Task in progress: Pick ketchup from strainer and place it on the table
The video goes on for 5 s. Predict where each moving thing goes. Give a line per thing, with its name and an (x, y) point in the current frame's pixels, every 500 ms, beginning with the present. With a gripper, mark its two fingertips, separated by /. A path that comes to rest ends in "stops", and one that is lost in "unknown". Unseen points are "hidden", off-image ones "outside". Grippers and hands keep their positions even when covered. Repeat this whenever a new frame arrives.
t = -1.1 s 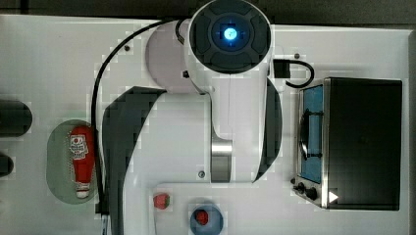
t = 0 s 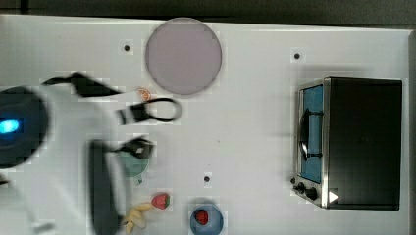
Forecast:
red ketchup bottle: hidden (83, 159) (83, 159) (83, 159) (86, 158) (86, 160) (72, 164) (62, 165) (68, 164) hidden (255, 110)
gripper: (137, 145)/(98, 127) (69, 156)/(29, 150) (65, 158)/(29, 158) (93, 164)/(63, 164) (98, 159)/(70, 158) (90, 154)/(72, 153) (78, 164)/(59, 160) (58, 170)/(34, 167) (96, 133)/(71, 132) (190, 102)/(165, 99) (260, 114)/(238, 106)

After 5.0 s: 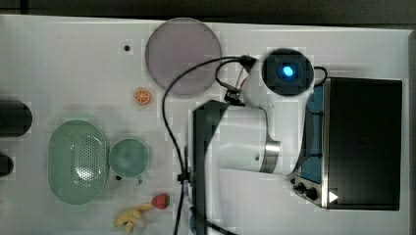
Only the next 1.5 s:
red ketchup bottle: (255, 110) (228, 123) (214, 132) (219, 138)
gripper: (262, 115)/(240, 107) (241, 129)/(222, 123) (221, 134)/(203, 129) (231, 142)/(205, 134)

